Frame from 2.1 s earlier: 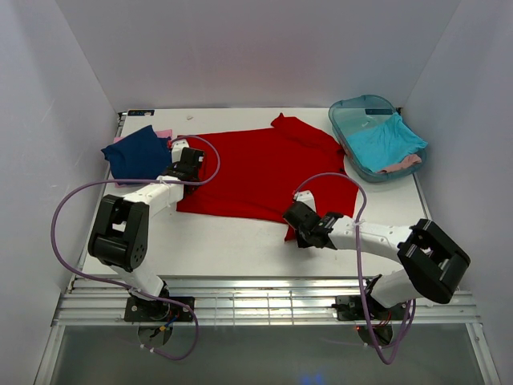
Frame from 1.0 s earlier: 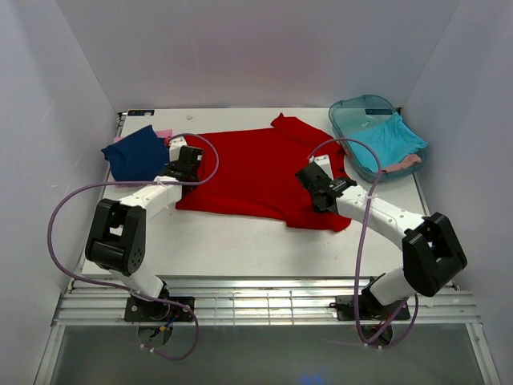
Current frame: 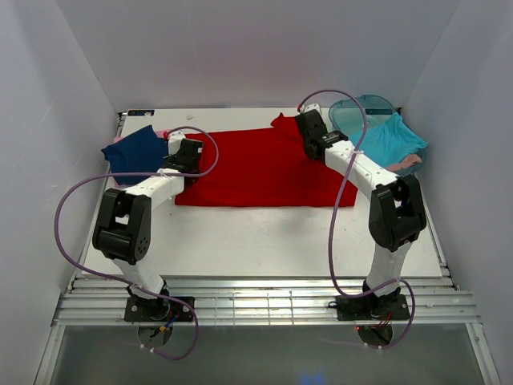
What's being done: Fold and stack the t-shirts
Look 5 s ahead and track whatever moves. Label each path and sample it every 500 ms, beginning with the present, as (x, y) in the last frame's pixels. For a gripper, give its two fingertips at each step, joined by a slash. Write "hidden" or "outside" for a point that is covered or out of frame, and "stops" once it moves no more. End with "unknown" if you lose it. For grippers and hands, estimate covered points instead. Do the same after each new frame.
red t-shirt: (267, 167) (266, 164) (266, 164) (266, 163) (266, 163) (266, 164) (267, 182) (266, 204) stops
left gripper: (184, 182)/(187, 182) (182, 181)/(185, 181) (184, 180)/(187, 180) (182, 176)/(189, 177) (184, 177)/(194, 179) (192, 186)/(196, 186) (188, 205)/(191, 205) (189, 222)/(192, 222) (192, 182)/(207, 182) (189, 171)/(203, 172) (185, 168)/(199, 169)
right gripper: (312, 157)/(315, 157) (313, 156)/(316, 156) (315, 148)/(318, 148) (312, 146)/(319, 146) (315, 161)/(325, 161) (314, 181)/(318, 181) (319, 206)/(323, 206) (323, 231)/(327, 231) (312, 157)/(329, 156) (307, 146)/(325, 145) (304, 150)/(321, 149)

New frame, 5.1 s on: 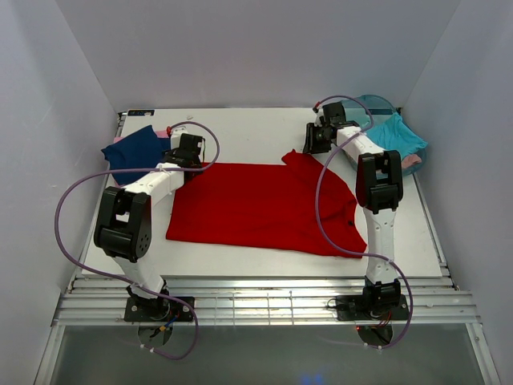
left gripper: (184, 168)/(198, 168) (184, 168)/(198, 168) (184, 168)/(198, 168) (184, 167)/(197, 168) (184, 165)/(197, 166) (183, 164)/(196, 165) (187, 166)/(197, 167) (189, 165)/(195, 166) (189, 165)/(192, 165) (187, 164)/(190, 164) (181, 170)/(185, 170)
right gripper: (304, 152)/(321, 151) (305, 156)/(318, 154) (311, 147)/(314, 147) (318, 133)/(321, 134) (320, 153)/(323, 153) (320, 153)/(323, 153) (320, 153)/(323, 153) (320, 153)/(323, 153) (320, 153)/(323, 153) (325, 152)/(328, 152) (333, 158)/(336, 158)

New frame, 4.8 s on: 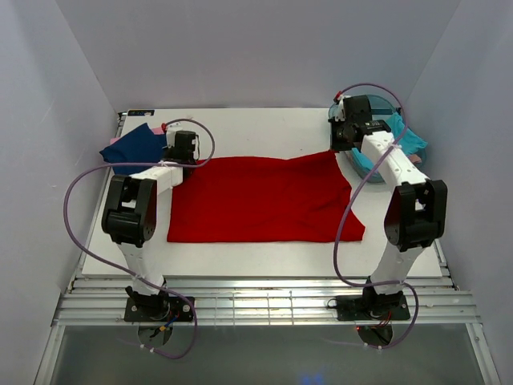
red t-shirt: (264, 199) (263, 206) (264, 212) (266, 214) stops
left gripper: (183, 164)/(186, 164) (180, 178)/(183, 178) (178, 185)/(181, 185) (176, 196)/(188, 196) (178, 193)/(194, 191) (182, 191)/(197, 188) (184, 191)/(199, 188) (184, 190)/(200, 188) (184, 190)/(200, 188) (185, 186)/(202, 182) (188, 188)/(205, 184)
right gripper: (333, 150)/(336, 150) (334, 171)/(337, 171) (339, 189)/(342, 189) (344, 202)/(355, 201) (327, 195)/(341, 193) (309, 190)/(324, 189) (303, 191)/(313, 190) (304, 196)/(307, 196) (302, 216)/(305, 216) (298, 222)/(309, 218) (314, 200)/(321, 199)

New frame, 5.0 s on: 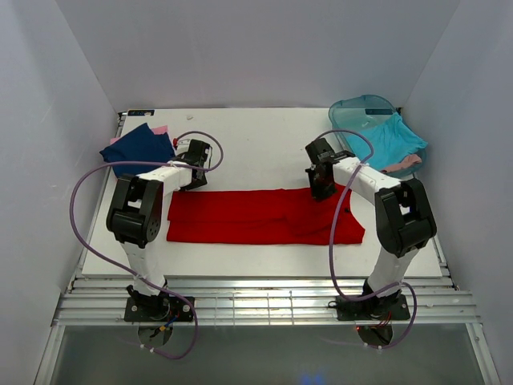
red t-shirt: (265, 217) (269, 213) (272, 206) (270, 195) (269, 193) (269, 193) (271, 193) (273, 194) (270, 196) stops
left gripper: (188, 188)/(205, 184) (188, 189)/(205, 183) (187, 193)/(202, 187) (182, 204)/(198, 199) (188, 218)/(205, 212) (196, 223)/(210, 218) (202, 226)/(208, 223) (217, 239)/(221, 236) (238, 253)/(242, 251) (258, 258)/(262, 256) (268, 256)/(276, 255)
right gripper: (315, 198)/(322, 197) (321, 194)/(326, 193) (321, 181)/(325, 181) (310, 156)/(314, 156) (315, 145)/(325, 145) (314, 162)/(322, 162) (316, 165)/(321, 165) (313, 157)/(317, 157) (302, 145)/(306, 145) (292, 135)/(298, 137) (293, 122)/(301, 127)

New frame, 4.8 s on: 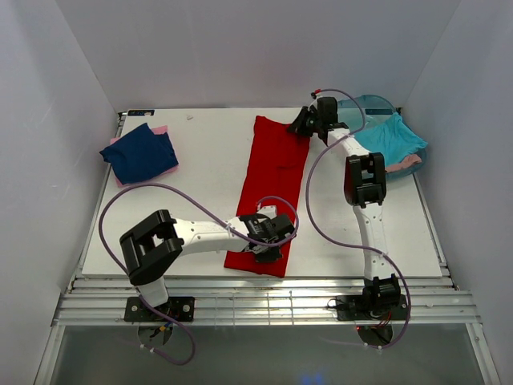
left gripper: (269, 258)/(273, 257) (268, 254)/(279, 253) (258, 252)/(270, 251) (260, 254)/(268, 253) (264, 254)/(270, 252) (268, 254)/(274, 252) (268, 254)/(274, 253) (266, 255)/(272, 254) (267, 255)/(273, 254) (268, 250)/(280, 248) (248, 256)/(264, 252)
right gripper: (289, 130)/(295, 133) (298, 113)/(309, 121) (293, 155)/(301, 164) (295, 185)/(300, 191) (292, 185)/(296, 188) (290, 178)/(294, 180) (286, 158)/(290, 160) (285, 158)/(289, 160) (281, 155)/(285, 156) (288, 153)/(295, 156) (287, 193)/(296, 201)

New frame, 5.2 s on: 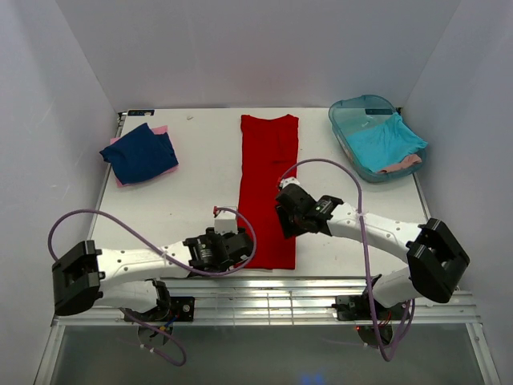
red t-shirt: (268, 193) (268, 193) (268, 193) (268, 193) (268, 193) (269, 188) (269, 176) (270, 168) (270, 162) (271, 159) (273, 159)
left gripper: (231, 265)/(246, 259) (236, 269)/(249, 262) (236, 269)/(249, 263) (236, 270)/(246, 265) (240, 269)/(245, 267) (246, 253)/(249, 251) (247, 218)/(250, 217) (248, 190)/(251, 190) (246, 174)/(250, 174) (243, 165)/(250, 163) (241, 154)/(255, 151)
right gripper: (280, 226)/(288, 238) (281, 253)/(289, 265) (283, 259)/(291, 269) (285, 265)/(291, 271) (289, 268)/(292, 270) (286, 257)/(289, 258) (280, 222)/(284, 223) (282, 192)/(285, 193) (282, 174)/(285, 174) (283, 164)/(290, 166) (287, 155)/(299, 159)

